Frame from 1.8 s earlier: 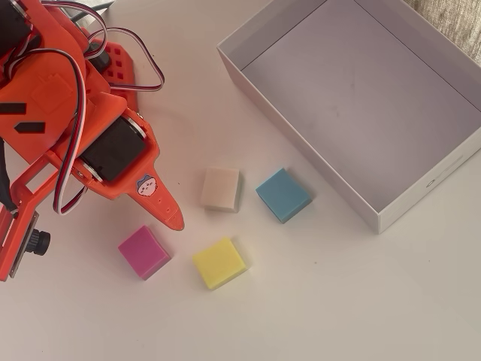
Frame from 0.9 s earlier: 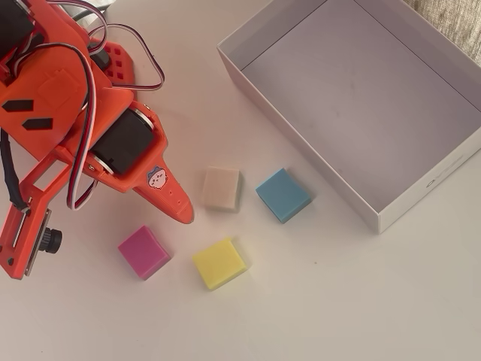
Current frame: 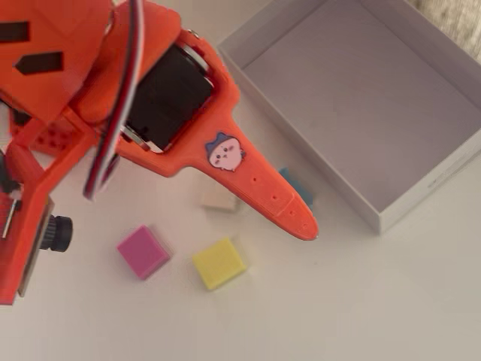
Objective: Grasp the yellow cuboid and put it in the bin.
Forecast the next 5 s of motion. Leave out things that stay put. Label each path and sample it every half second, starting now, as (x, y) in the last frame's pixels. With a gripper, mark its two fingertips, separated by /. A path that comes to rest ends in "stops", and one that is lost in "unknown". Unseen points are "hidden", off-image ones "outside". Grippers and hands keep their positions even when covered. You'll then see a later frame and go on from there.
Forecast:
yellow cuboid: (220, 263) (220, 263) (220, 263) (220, 263) (220, 263) (224, 269) (234, 283) (254, 289) hidden hidden (363, 47)
gripper: (241, 185)/(287, 223) (227, 218)/(268, 268) (212, 221)/(250, 269) (215, 238)/(251, 288) (213, 243)/(248, 293) (214, 248)/(245, 292) (220, 248)/(232, 265) (246, 270)/(262, 287) (393, 5)/outside (310, 29)/(329, 16) (349, 31)/outside

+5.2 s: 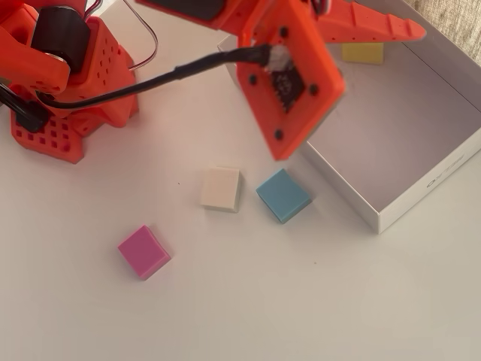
gripper: (399, 21)/outside (198, 218)/(207, 177) (180, 225)/(193, 233) (182, 221)/(182, 221) stops

